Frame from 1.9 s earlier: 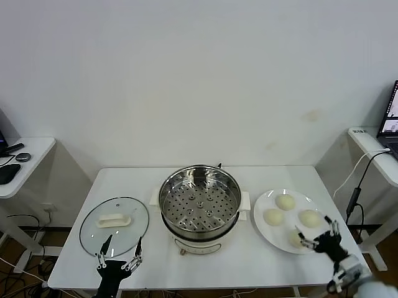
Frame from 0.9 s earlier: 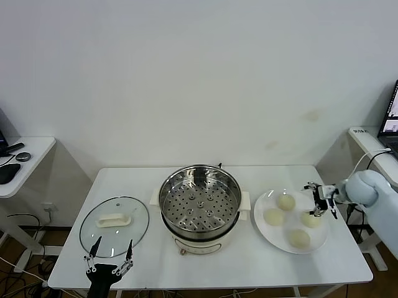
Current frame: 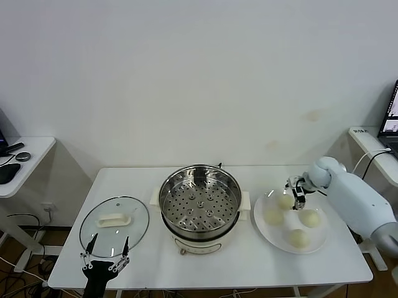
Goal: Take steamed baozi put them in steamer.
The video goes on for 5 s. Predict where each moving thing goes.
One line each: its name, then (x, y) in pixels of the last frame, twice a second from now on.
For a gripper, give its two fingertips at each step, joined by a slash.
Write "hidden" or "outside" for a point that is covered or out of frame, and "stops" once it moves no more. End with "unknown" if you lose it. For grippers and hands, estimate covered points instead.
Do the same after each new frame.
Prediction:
white baozi: (285, 202) (286, 201) (288, 196) (271, 165) (218, 163) (210, 173) (201, 184) (199, 186) stops
robot's left gripper: (97, 234)/(127, 237) (96, 234)/(126, 237) (97, 233)/(127, 236) (98, 228)/(128, 232) (93, 224)/(125, 227) (90, 223)/(122, 225) (92, 222)/(123, 225) (91, 222)/(123, 225) (89, 218)/(121, 220) stops
robot's right gripper: (284, 190)/(290, 209) (283, 195)/(287, 208) (285, 190)/(288, 201) (262, 157)/(266, 169) (208, 162)/(218, 172) (194, 183)/(206, 188) (193, 187)/(207, 189) (188, 177)/(210, 183) (232, 160)/(249, 178) (277, 183)/(288, 205) (274, 200)/(283, 220)

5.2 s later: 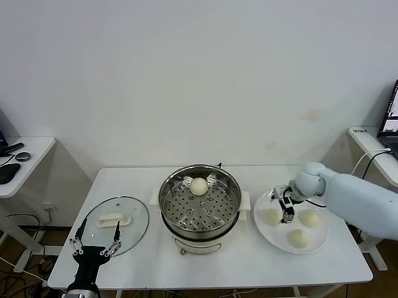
white baozi: (274, 217) (274, 217) (275, 210) (265, 174) (208, 172) (183, 192) (175, 199) stops
robot's left gripper: (86, 219)/(118, 222) (85, 220)/(117, 223) (84, 220)/(116, 222) (88, 214)/(120, 217) (85, 213)/(117, 215) (82, 214)/(115, 216) (80, 215)/(113, 216) (80, 214)/(113, 215) (84, 217)/(117, 219) (85, 220)/(117, 222) (82, 222)/(114, 224)
robot's right gripper: (271, 203)/(278, 223) (269, 206)/(274, 224) (272, 205)/(275, 216) (258, 168)/(261, 180) (203, 171)/(205, 184) (182, 189)/(183, 202) (173, 190)/(175, 209) (198, 177)/(203, 200) (268, 186)/(279, 208) (296, 215)/(308, 238) (297, 225)/(307, 247)

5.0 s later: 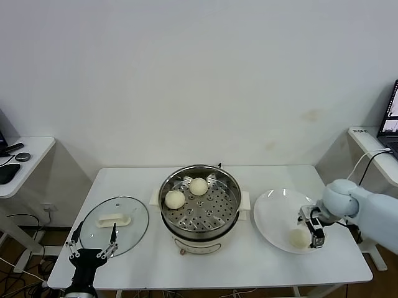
white baozi: (298, 238) (298, 230) (298, 223) (255, 206) (211, 189) (196, 208) (195, 213) stops
robot's left gripper: (82, 222)/(114, 224) (80, 222)/(112, 224) (80, 220)/(113, 222) (82, 218)/(114, 220) (76, 219)/(109, 221) (71, 220)/(104, 221) (71, 221)/(104, 221) (72, 220)/(105, 220) (80, 217)/(113, 218) (87, 219)/(119, 221) (84, 220)/(116, 222)
robot's right gripper: (297, 225)/(307, 247) (294, 229)/(300, 244) (295, 216)/(299, 228) (263, 172)/(269, 184) (204, 187)/(215, 197) (187, 209)/(202, 214) (186, 213)/(205, 216) (188, 198)/(213, 206) (245, 179)/(261, 199) (298, 193)/(308, 215) (313, 203)/(320, 224)

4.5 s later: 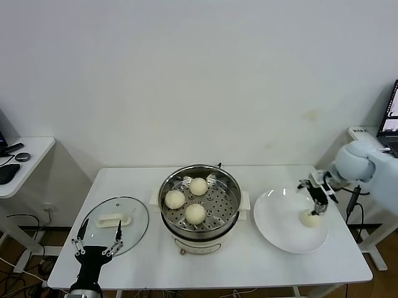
white baozi: (310, 218) (311, 218) (311, 218) (312, 215) (305, 198) (252, 169) (225, 182) (218, 193) stops
robot's left gripper: (87, 219)/(119, 221) (84, 220)/(116, 222) (82, 221)/(114, 223) (81, 220)/(114, 222) (83, 218)/(115, 220) (86, 215)/(118, 217) (82, 214)/(114, 215) stops
robot's right gripper: (298, 193)/(308, 215) (313, 203)/(320, 224) (309, 207)/(314, 226) (308, 212)/(310, 222) (305, 197)/(307, 206) (255, 166)/(257, 176) (221, 183)/(223, 193) (219, 190)/(220, 199) (220, 182)/(221, 201) (220, 171)/(219, 194) (224, 159)/(213, 182)

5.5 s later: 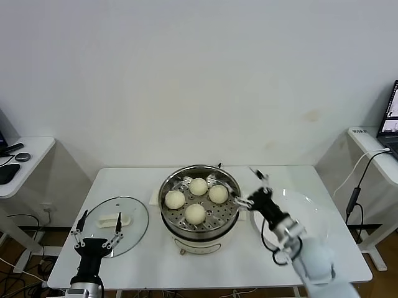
glass lid with white handle: (114, 227) (114, 227) (114, 227) (114, 226) (114, 226) (114, 225) (114, 222) (121, 209) (129, 196) (153, 192) (188, 193)
robot's left gripper: (85, 211)/(118, 213) (92, 212)/(120, 221) (115, 218)/(124, 233) (109, 209)/(113, 224) (105, 202)/(109, 217) (106, 199)/(109, 213) (108, 203)/(109, 208) (97, 196)/(98, 198) (97, 166)/(99, 168) (145, 162)/(146, 164) (185, 166)/(185, 169)
robot's right gripper: (249, 162)/(226, 179) (312, 198)/(283, 204) (353, 216)/(320, 215) (362, 223)/(327, 221) (360, 225)/(326, 224) (356, 227)/(322, 226) (349, 225)/(316, 225) (338, 223)/(306, 224) (322, 226)/(293, 229) (306, 228)/(279, 232) (301, 229)/(275, 232)

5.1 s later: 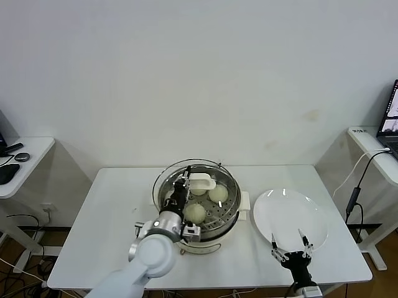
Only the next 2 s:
robot's left gripper: (188, 167)/(188, 169) (193, 170)/(193, 172) (196, 173)/(196, 175) (193, 172)/(193, 177) (184, 174)/(192, 190)

